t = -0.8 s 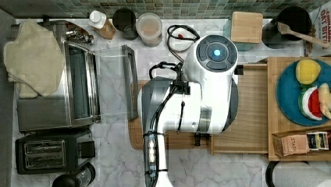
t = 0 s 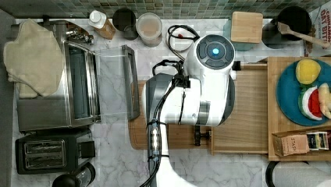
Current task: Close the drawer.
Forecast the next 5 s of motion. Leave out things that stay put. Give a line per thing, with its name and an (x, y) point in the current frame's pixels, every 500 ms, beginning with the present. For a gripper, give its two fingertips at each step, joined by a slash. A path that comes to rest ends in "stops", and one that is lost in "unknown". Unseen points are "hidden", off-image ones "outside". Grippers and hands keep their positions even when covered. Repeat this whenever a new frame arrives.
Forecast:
wooden drawer with black handle: (241, 108) (241, 108) (241, 108) (241, 108) (241, 108) (241, 108) (243, 108) (254, 108) (275, 108) (295, 108) (295, 108)
gripper: (192, 84)/(188, 81) (191, 91)/(186, 90) (187, 100)/(183, 99) (185, 103)/(181, 102) (185, 106)/(181, 106) (190, 101)/(186, 100) (196, 103)/(192, 102) (206, 104)/(202, 104) (234, 106)/(230, 106) (251, 106)/(247, 106) (250, 105)/(246, 105)

